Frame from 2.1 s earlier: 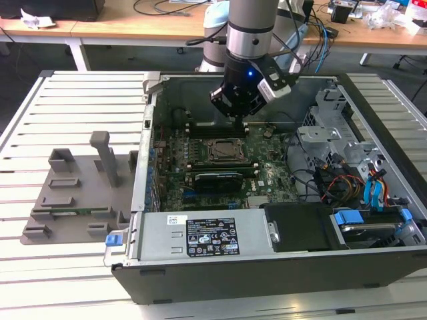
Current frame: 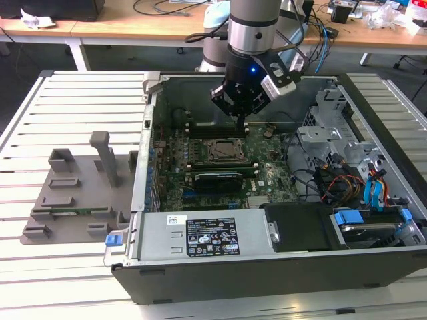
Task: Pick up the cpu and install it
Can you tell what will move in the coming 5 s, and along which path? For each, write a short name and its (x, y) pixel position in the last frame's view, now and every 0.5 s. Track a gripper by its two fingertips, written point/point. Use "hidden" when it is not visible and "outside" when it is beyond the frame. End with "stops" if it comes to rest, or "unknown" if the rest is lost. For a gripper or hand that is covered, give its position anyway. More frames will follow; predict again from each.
gripper: (239, 128)/(238, 128) (239, 128)/(238, 128) (239, 131)/(239, 131) (240, 133)/(239, 133) (240, 136)/(240, 136) (240, 139)/(240, 139) (240, 141)/(240, 141) (241, 143)/(240, 143) (241, 146)/(241, 146) (235, 147)/(235, 147) (229, 152)/(229, 152)

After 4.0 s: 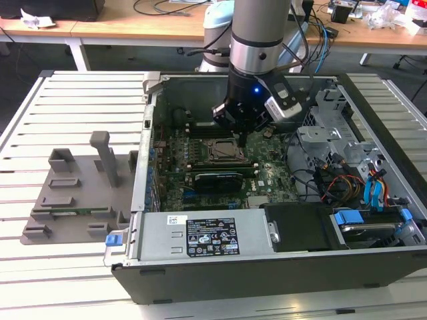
metal CPU socket retention bracket: (238, 148) (234, 148) (230, 149) (228, 149) stops
gripper: (241, 146)/(241, 146) (235, 147)/(235, 147) (229, 152)/(229, 152) (222, 157)/(222, 157) (222, 160)/(221, 160) (222, 161)/(221, 161) (213, 164)/(213, 164) (207, 163)/(207, 163) (206, 162)/(206, 162) stops

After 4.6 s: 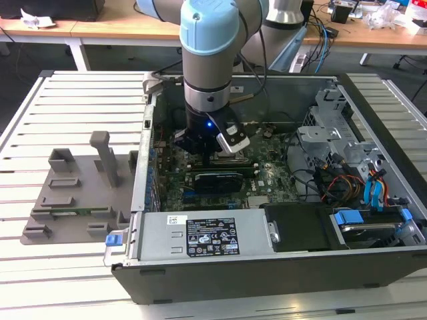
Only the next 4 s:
gripper: (206, 161)/(205, 161) (206, 159)/(206, 159) (210, 157)/(209, 157) (212, 156)/(211, 156) (218, 157)/(218, 157) (223, 156)/(223, 156) (226, 154)/(226, 154) (228, 148)/(228, 148) (228, 143)/(228, 143)

